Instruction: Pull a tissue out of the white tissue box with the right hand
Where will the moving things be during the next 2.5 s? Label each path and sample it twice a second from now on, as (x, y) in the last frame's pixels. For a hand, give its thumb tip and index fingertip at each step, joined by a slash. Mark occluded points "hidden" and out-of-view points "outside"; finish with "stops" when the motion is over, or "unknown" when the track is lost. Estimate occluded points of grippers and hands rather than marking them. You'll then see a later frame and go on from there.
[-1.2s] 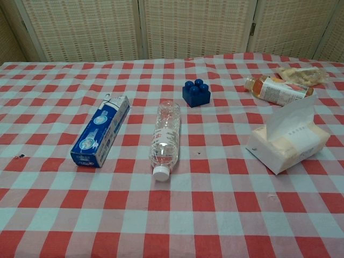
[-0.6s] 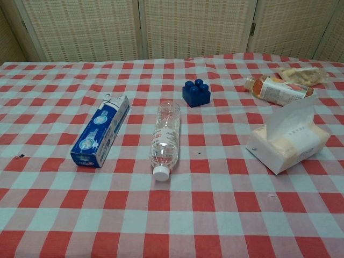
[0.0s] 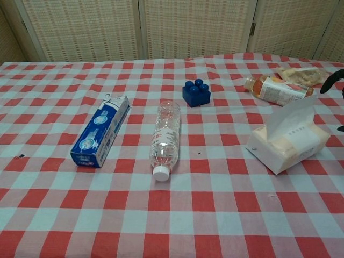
white tissue sheet: (290, 118) (290, 118) (291, 116) (309, 89) hidden hidden
right robot hand: (338, 129)/(321, 92) (307, 130)/(290, 87) (306, 111)/(300, 98) outside outside outside

